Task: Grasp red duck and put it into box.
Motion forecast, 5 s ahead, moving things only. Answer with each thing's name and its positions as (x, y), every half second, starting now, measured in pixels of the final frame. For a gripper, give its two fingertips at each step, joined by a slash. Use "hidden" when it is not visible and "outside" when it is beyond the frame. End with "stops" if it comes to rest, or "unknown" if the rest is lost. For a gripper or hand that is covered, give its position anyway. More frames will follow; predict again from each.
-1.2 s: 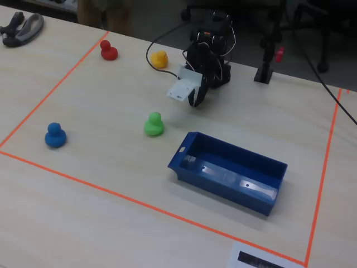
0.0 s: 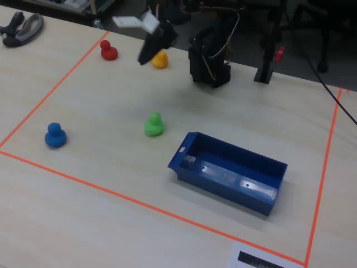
red duck: (109, 51) (109, 51) (109, 51) (109, 51) (109, 51) (109, 51) (109, 51) (108, 51) (109, 51) (115, 56) (159, 89)
gripper: (141, 65)/(142, 66) (92, 20)/(88, 32) (86, 13)/(75, 25) (86, 10)/(73, 21) (96, 22)/(84, 35) (105, 32)/(96, 47) (110, 44)/(102, 60) (110, 49)/(103, 64) (109, 51)/(108, 54) (106, 58)/(104, 60) (162, 96)/(164, 98)

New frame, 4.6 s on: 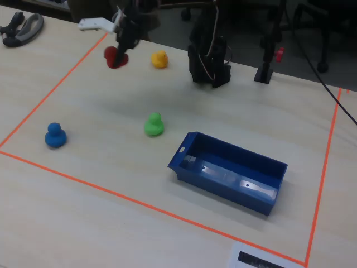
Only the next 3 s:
red duck: (116, 58) (170, 97) (225, 127) (231, 157) (234, 174) stops
gripper: (115, 64)/(115, 66) (170, 104)/(172, 106) (226, 135)/(230, 136) (230, 151)/(245, 156) (198, 117)/(199, 117) (186, 101)/(186, 101) (190, 106)/(190, 106)

